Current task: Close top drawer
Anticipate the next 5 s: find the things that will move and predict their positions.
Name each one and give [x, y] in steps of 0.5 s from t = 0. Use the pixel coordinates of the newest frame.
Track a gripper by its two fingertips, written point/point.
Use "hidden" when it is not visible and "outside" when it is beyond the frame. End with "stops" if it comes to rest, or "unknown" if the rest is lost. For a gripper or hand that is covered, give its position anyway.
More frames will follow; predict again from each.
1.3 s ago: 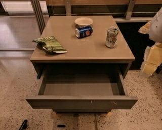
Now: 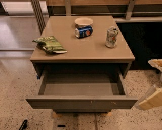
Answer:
robot gripper: [149, 62]/[136, 106] [142, 71]/[134, 94] [138, 77]/[135, 86] [137, 81]/[137, 82] [137, 83]/[137, 85] [132, 89]/[132, 91] [129, 94]/[130, 96] [131, 99]/[131, 100] [131, 102]/[131, 104] [128, 103]/[128, 105] [124, 104]/[124, 105]

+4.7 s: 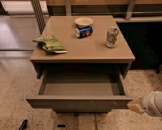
gray top drawer: [82, 87] [82, 87] [82, 85] [82, 81] [82, 76] [82, 73] [82, 71] stops
robot gripper: [128, 104]/[127, 105] [122, 104]/[122, 105] [120, 104]/[120, 105] [113, 98]/[113, 99] [111, 95]/[111, 96] [105, 86]/[105, 88] [102, 83]/[102, 84] [102, 80]/[102, 81] [101, 77]/[101, 79] [106, 80]/[106, 82] [118, 84]/[118, 86]

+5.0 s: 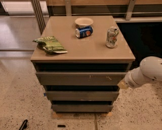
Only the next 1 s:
robot gripper: [118, 84]/[118, 86] [129, 87]/[127, 90] [131, 84]/[124, 93]

